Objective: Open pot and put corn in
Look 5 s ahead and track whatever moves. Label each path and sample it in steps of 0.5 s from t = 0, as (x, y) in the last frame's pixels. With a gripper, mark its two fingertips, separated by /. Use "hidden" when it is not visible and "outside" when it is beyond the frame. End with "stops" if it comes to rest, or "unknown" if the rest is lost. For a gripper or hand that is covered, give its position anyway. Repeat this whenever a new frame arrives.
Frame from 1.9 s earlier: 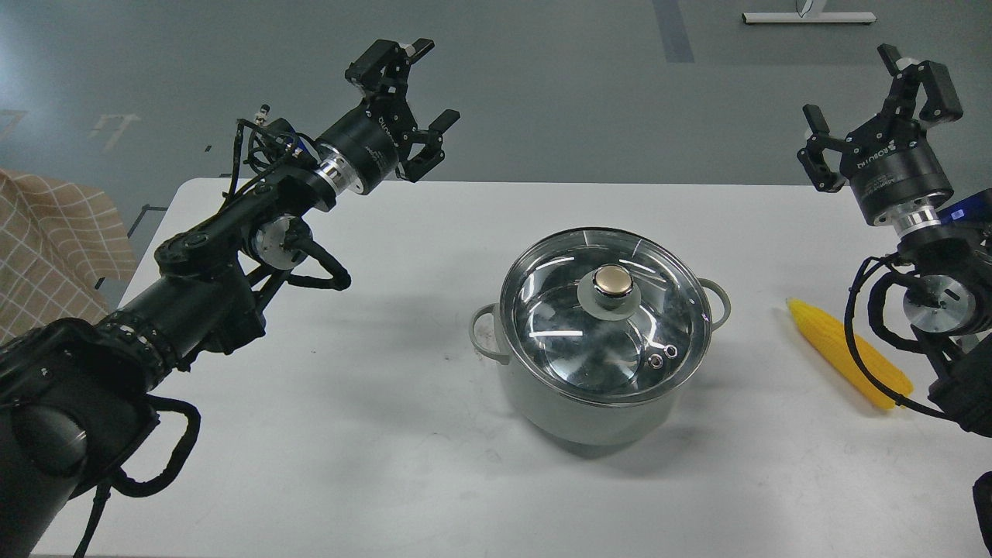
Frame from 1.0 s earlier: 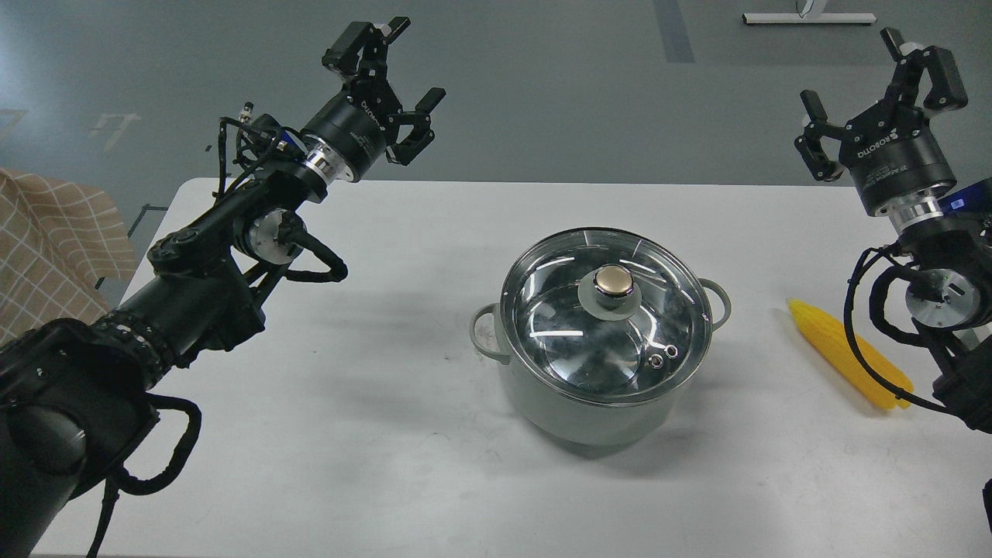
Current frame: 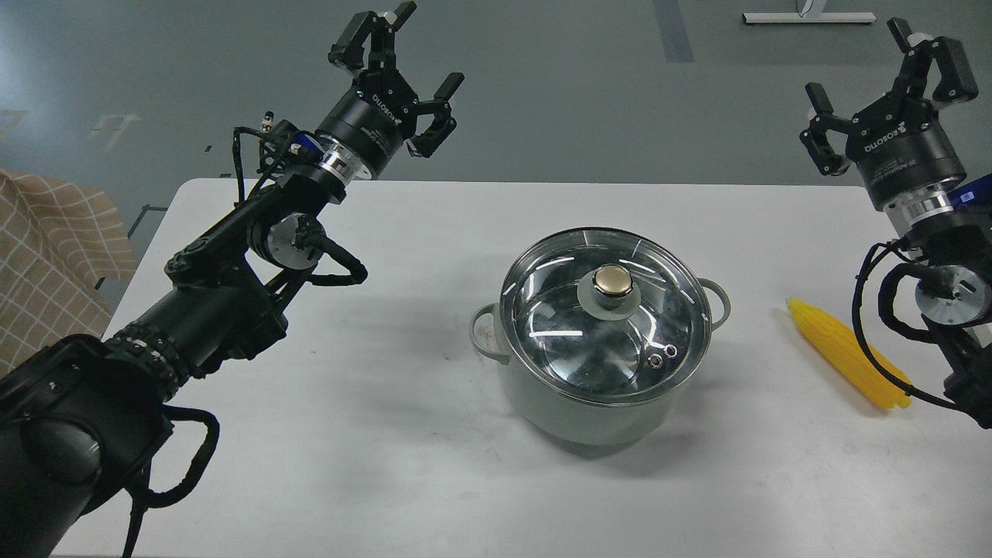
glass pot lid: (606, 315) (606, 315) (606, 315) (606, 315) (606, 315) (606, 315) (615, 239) (428, 203) (322, 268) (283, 299) (277, 319)
robot's left gripper: (408, 10)/(455, 74) outside (678, 134)/(629, 102) (662, 297)/(633, 230) (648, 310)/(619, 253) (635, 298)/(624, 278) (655, 238)/(652, 232) (456, 131)/(452, 126) (335, 248)/(330, 243) (281, 285)/(272, 279) (288, 314)/(266, 300)
robot's right gripper: (886, 27)/(810, 86) (890, 30)/(814, 89) (906, 41)/(831, 99) (898, 49)/(824, 106) (892, 57)/(819, 114) (887, 65)/(816, 121) (885, 66)/(814, 122) (888, 66)/(816, 122) (879, 80)/(810, 135) (871, 86)/(803, 140) (869, 94)/(802, 147)

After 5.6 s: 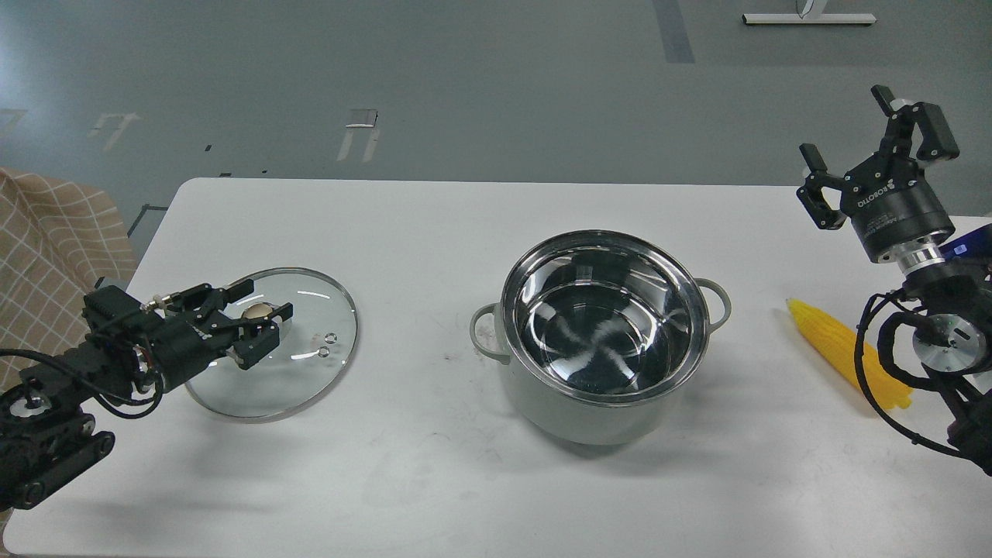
yellow corn cob: (851, 355) (851, 355) (851, 355) (851, 355) (850, 349) (846, 303) (689, 151) (615, 271) (616, 304) (613, 304) (604, 325)
robot's left gripper: (292, 321)/(253, 298) (260, 82)/(229, 98) outside outside outside outside outside outside/(370, 11) stops
robot's right gripper: (869, 94)/(802, 148) (913, 18)/(847, 85) (793, 140)/(835, 155) (851, 327)/(907, 311) (826, 360)/(857, 347) (832, 327)/(832, 327) (722, 149)/(722, 149) (610, 277)/(611, 276) (609, 322)/(617, 300) (606, 332)/(620, 290) (574, 291)/(604, 240)

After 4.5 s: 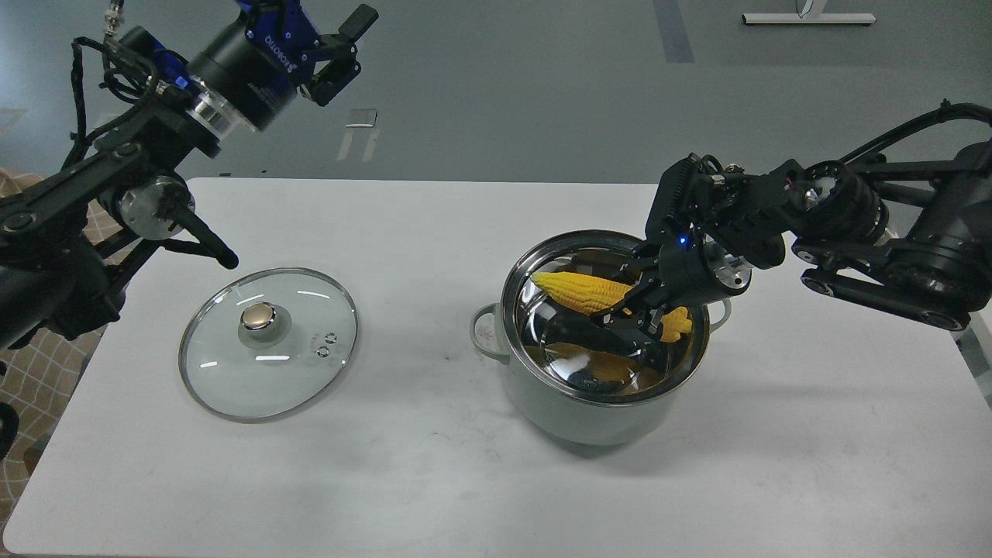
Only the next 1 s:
yellow corn cob: (612, 304) (603, 327) (606, 327)
robot's left gripper: outside/(368, 8) outside/(366, 9) outside/(352, 33)
robot's right gripper: (605, 333)/(620, 288) (568, 272)/(601, 225) (648, 1)/(680, 36)

